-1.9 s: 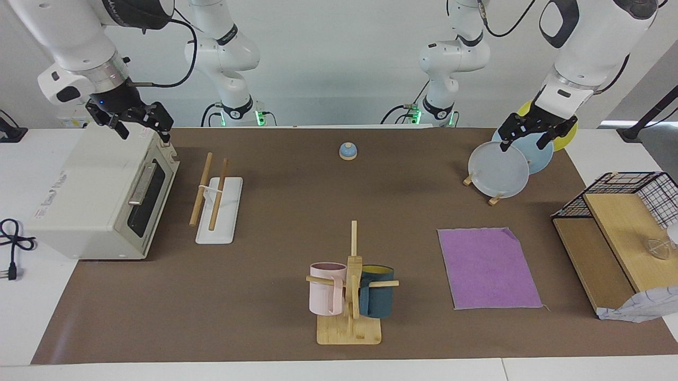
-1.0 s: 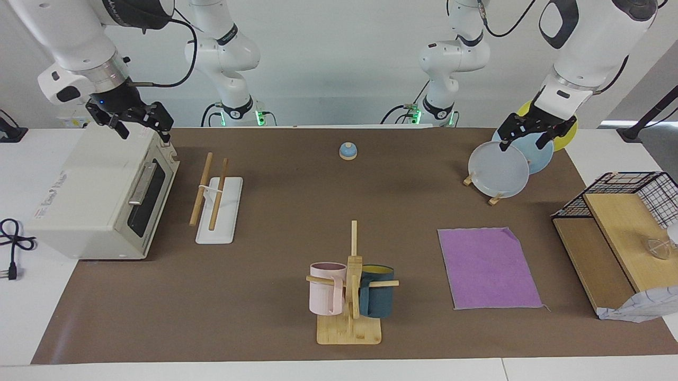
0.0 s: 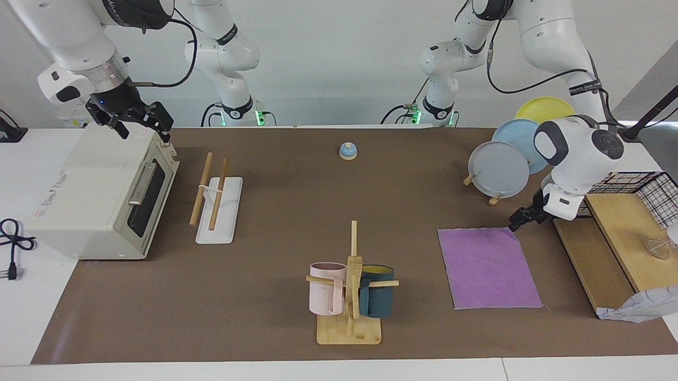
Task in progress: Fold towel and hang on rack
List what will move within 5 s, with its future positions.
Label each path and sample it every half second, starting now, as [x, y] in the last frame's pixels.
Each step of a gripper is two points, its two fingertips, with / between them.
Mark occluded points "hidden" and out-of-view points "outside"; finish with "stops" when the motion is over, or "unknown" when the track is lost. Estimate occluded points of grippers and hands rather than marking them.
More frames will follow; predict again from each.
purple and grey towel: [489, 269] [489, 269] [489, 269] [490, 269] [490, 267] [492, 267] [479, 265] [463, 255] stops
robot's left gripper: [514, 229]/[538, 222] [504, 239]/[523, 230] [501, 235]/[515, 229] [506, 234]/[513, 232] [512, 232]/[513, 232] [520, 231]/[521, 231] [483, 224]/[484, 224] [444, 217]/[445, 217] [443, 217]/[462, 219] [464, 221]/[493, 222] [460, 230]/[486, 232]

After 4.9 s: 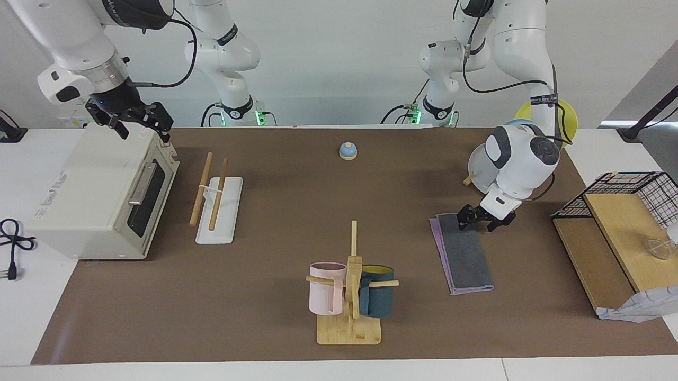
purple and grey towel: [463, 254] [463, 254] [463, 254] [463, 254] [463, 254] [470, 249] [441, 205] [406, 186] [369, 175] [342, 170] [327, 167]
robot's left gripper: [462, 229]/[489, 231] [458, 231]/[482, 233] [460, 232]/[477, 233] [465, 233]/[471, 233] [466, 232]/[467, 232] [473, 220]/[474, 220] [453, 196]/[453, 195] [406, 172]/[406, 171] [366, 163]/[366, 162] [341, 156]/[340, 155] [335, 152]/[334, 151]
robot's right gripper: [126, 136]/[165, 139] [126, 136]/[165, 139] [126, 136]/[165, 139] [129, 135]/[167, 138] [140, 134]/[178, 136] [144, 134]/[182, 135] [173, 144]/[207, 141] [205, 153]/[236, 150] [241, 143]/[260, 151] [286, 139]/[290, 158] [306, 148]/[310, 166]

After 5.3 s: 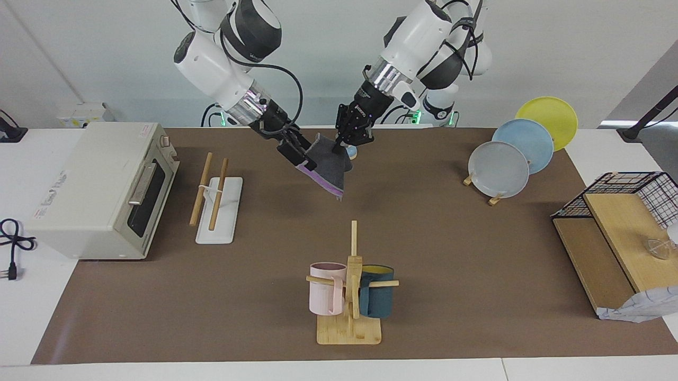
purple and grey towel: [326, 166] [326, 166] [324, 165] [313, 171] [257, 180] [221, 180] [212, 182] [207, 183] [207, 183] [204, 182] [210, 183]
robot's left gripper: [335, 152]/[335, 151] [335, 152]/[335, 151] [332, 152]/[327, 145] [354, 165]/[340, 142] [399, 182]/[391, 162] [444, 194]/[444, 177] [477, 188]/[494, 176] [493, 155]/[523, 150] [498, 136]/[533, 135] [493, 148]/[526, 147] [496, 148]/[530, 147]
robot's right gripper: [313, 151]/[317, 168] [320, 159]/[321, 164] [317, 160]/[317, 160] [296, 161]/[297, 162] [246, 163]/[247, 163] [212, 167]/[213, 167] [192, 174]/[193, 174] [184, 176]/[184, 176] [185, 175]/[186, 175] [181, 174]/[181, 174] [175, 175]/[187, 173]

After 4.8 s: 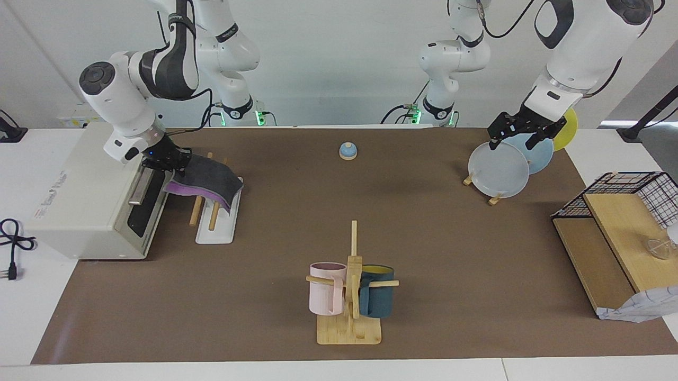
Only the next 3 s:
robot's right gripper: [180, 175]/[182, 174] [165, 174]/[191, 169] [141, 147]/[177, 142] [138, 127]/[178, 126] stops

